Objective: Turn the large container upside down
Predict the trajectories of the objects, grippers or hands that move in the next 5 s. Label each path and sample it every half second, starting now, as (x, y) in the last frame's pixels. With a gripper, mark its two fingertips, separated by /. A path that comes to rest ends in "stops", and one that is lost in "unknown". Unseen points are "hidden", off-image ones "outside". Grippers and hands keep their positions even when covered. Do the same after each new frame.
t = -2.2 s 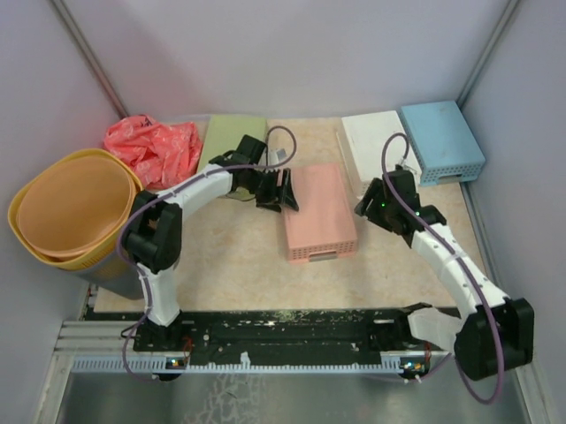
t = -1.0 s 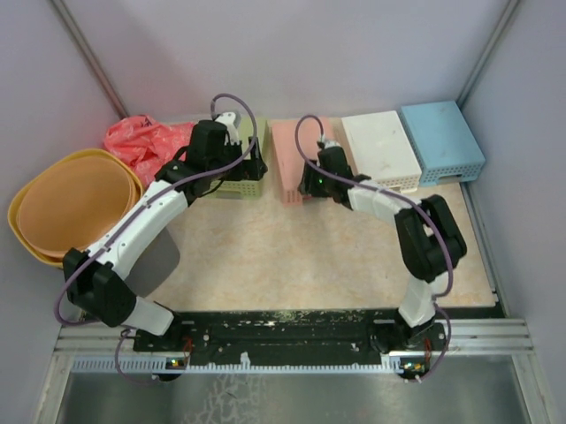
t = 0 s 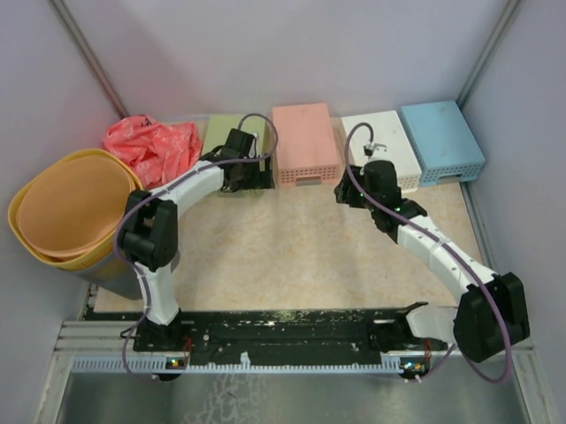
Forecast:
white perforated basket: (379, 155) (378, 150) (374, 144) stops
large orange bucket: (85, 215) (85, 215) (85, 215) (85, 215) (85, 215) (85, 214) (86, 214) (98, 200) (109, 182) (118, 181) (121, 185)
yellow slotted bin: (86, 218) (86, 218) (86, 218) (86, 218) (86, 218) (86, 218) (87, 217) (99, 206) (115, 190) (122, 186) (123, 187)
grey slotted bin: (104, 232) (104, 232) (104, 232) (104, 232) (104, 232) (105, 232) (105, 232) (114, 222) (131, 207) (139, 201) (139, 202)
robot's left gripper: (249, 188)/(273, 186) (247, 154)/(273, 156) (224, 153)/(253, 156) (179, 136)/(216, 135) (132, 152)/(172, 142) (111, 183)/(136, 173) (127, 190)/(135, 187) (153, 169)/(153, 169) (162, 142)/(162, 142) (160, 145)/(168, 145) (157, 157)/(176, 155)
robot's right gripper: (337, 189)/(353, 191) (360, 195)/(373, 200) (348, 166)/(361, 171) (346, 157)/(361, 162) (286, 172)/(301, 172) (275, 181)/(290, 181) (275, 181)/(290, 181) (277, 183)/(291, 182) (281, 186)/(296, 185) stops

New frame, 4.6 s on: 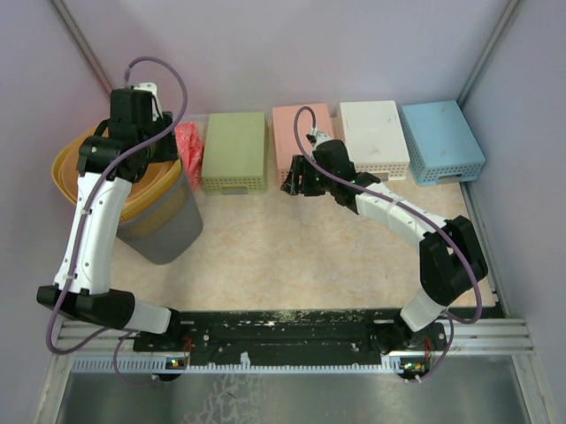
large orange bucket: (120, 184) (121, 185) (107, 165) (117, 93) (188, 58) (332, 143) (352, 203) (349, 228) (340, 250) (320, 287) (302, 322)
yellow slotted bin: (122, 186) (123, 187) (120, 183) (121, 177) stops
grey slotted bin: (139, 201) (139, 202) (137, 199) (137, 194) stops
robot's left gripper: (153, 151)/(175, 149) (161, 158)/(176, 155) (159, 138)/(159, 138) (113, 70)/(113, 70) (187, 43)/(187, 43) (338, 139)/(338, 139) (343, 183)/(343, 183) (330, 199)/(339, 198) (315, 184)/(330, 191) (294, 204)/(311, 210) (286, 184)/(309, 191)
robot's right gripper: (282, 187)/(297, 187) (282, 188)/(297, 187) (282, 188)/(297, 187) (285, 185)/(300, 186) (373, 144)/(389, 154) (461, 151)/(479, 170) (464, 154)/(483, 173) (408, 198)/(426, 214) (393, 219)/(410, 234) (380, 224)/(395, 239) (370, 201)/(387, 211)

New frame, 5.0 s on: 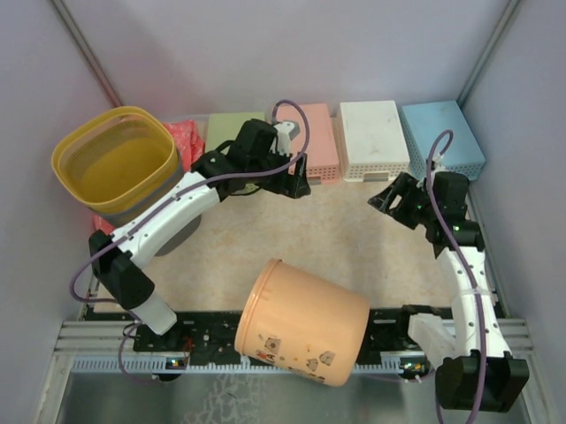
large orange bucket: (302, 322) (315, 294) (329, 266) (341, 242) (346, 233) (345, 233) (345, 232) (344, 219) (342, 212) (344, 204) (357, 199)
robot's left gripper: (285, 183)/(308, 191) (254, 178)/(278, 183) (259, 213)/(278, 224) (276, 218)/(289, 232) (287, 208)/(301, 218) (301, 204)/(312, 213) (306, 208)/(307, 209) (304, 198)/(304, 198) (301, 200)/(302, 200) (300, 202)/(300, 202) (312, 219)/(313, 219)
robot's right gripper: (370, 201)/(387, 210) (336, 200)/(352, 198) (373, 179)/(397, 183) (387, 194)/(413, 197) (388, 201)/(413, 206) (386, 215)/(410, 222) (384, 218)/(407, 226) (402, 222)/(426, 235) (378, 206)/(393, 221) (374, 205)/(389, 215) (369, 185)/(385, 184)

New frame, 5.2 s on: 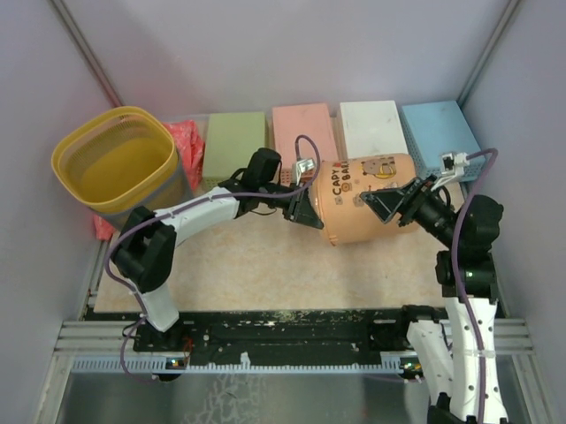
large orange bucket: (364, 199) (359, 196) (352, 193) (343, 194) (341, 199) (363, 199) (403, 193) (411, 194) (428, 195) (444, 196) (452, 197)
robot's left gripper: (320, 225)/(321, 225) (316, 230)/(317, 230) (307, 237)/(307, 237) (302, 247)/(302, 247) (279, 252)/(294, 254) (293, 192)/(313, 195) (344, 193)/(361, 204) (246, 96)/(273, 106) (180, 110)/(219, 110) (148, 150)/(178, 147) (162, 144)/(176, 142)
robot's right gripper: (362, 191)/(376, 189) (374, 179)/(393, 181) (384, 172)/(405, 178) (367, 177)/(385, 178) (352, 188)/(367, 189) (389, 168)/(411, 173) (432, 163)/(463, 171) (328, 161)/(354, 161) (370, 176)/(397, 184) (352, 164)/(376, 170) (347, 169)/(370, 175)

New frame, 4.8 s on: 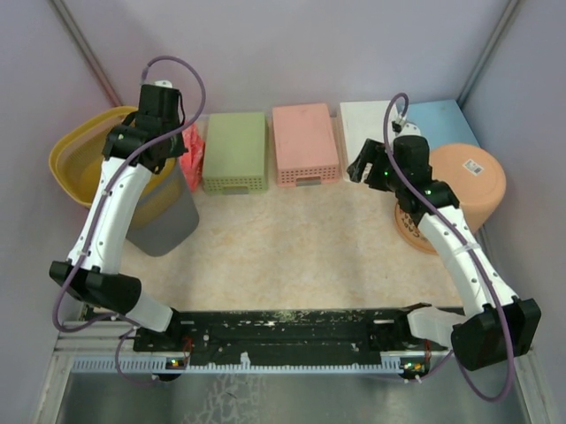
yellow slotted bin: (119, 172) (120, 172) (126, 172) (142, 173) (155, 169) (156, 160) (149, 144) (133, 120) (124, 96) (156, 89) (246, 88)
grey slotted bin: (135, 190) (135, 190) (140, 190) (154, 191) (167, 187) (172, 185) (172, 185) (170, 185) (170, 185) (170, 185) (202, 182)
robot's left gripper: (168, 148)/(173, 147) (163, 142)/(174, 140) (173, 147)/(173, 147) (191, 164)/(191, 164) (206, 163)/(206, 163) (205, 161)/(205, 161) (194, 139)/(194, 139) (172, 112)/(172, 112) (148, 93)/(148, 93) (152, 82)/(152, 82) (212, 68)/(212, 68)
robot's right gripper: (349, 169)/(373, 174) (336, 169)/(358, 174) (266, 171)/(280, 172) (214, 161)/(224, 163) (207, 168)/(216, 170) (205, 167)/(214, 170) (206, 170)/(215, 173) (207, 173)/(217, 175) (207, 175)/(219, 176) (240, 147)/(254, 147) (366, 129)/(395, 135)

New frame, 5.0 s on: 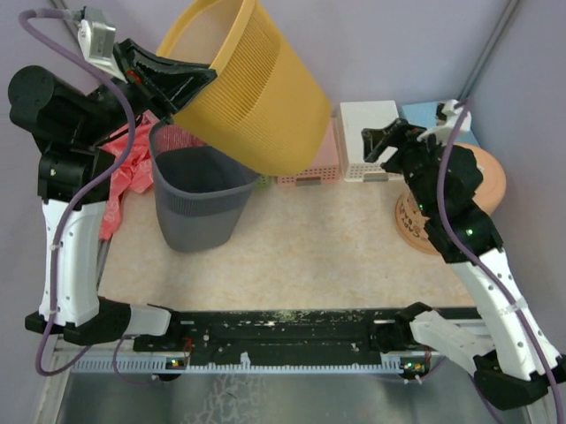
yellow slotted bin: (246, 88) (240, 95) (230, 108) (257, 250) (232, 401) (232, 422) stops
grey slotted bin: (203, 182) (197, 177) (160, 187) (149, 182) stops
robot's left gripper: (211, 68)/(211, 68) (198, 65)/(198, 65) (163, 67)/(163, 67) (137, 54)/(137, 54) (196, 72)/(196, 72) (219, 106)/(228, 115) (226, 129)/(242, 140) (229, 134)/(251, 147) (228, 143)/(253, 148) (222, 141)/(249, 143) (208, 145)/(237, 146)
robot's right gripper: (365, 129)/(394, 134) (356, 151)/(384, 155) (303, 172)/(308, 174) (209, 184)/(209, 184) (231, 182)/(232, 185) (259, 170)/(271, 173) (315, 191)/(342, 193) (342, 185)/(372, 191) (351, 178)/(382, 186) (355, 177)/(386, 186) (359, 171)/(389, 182)

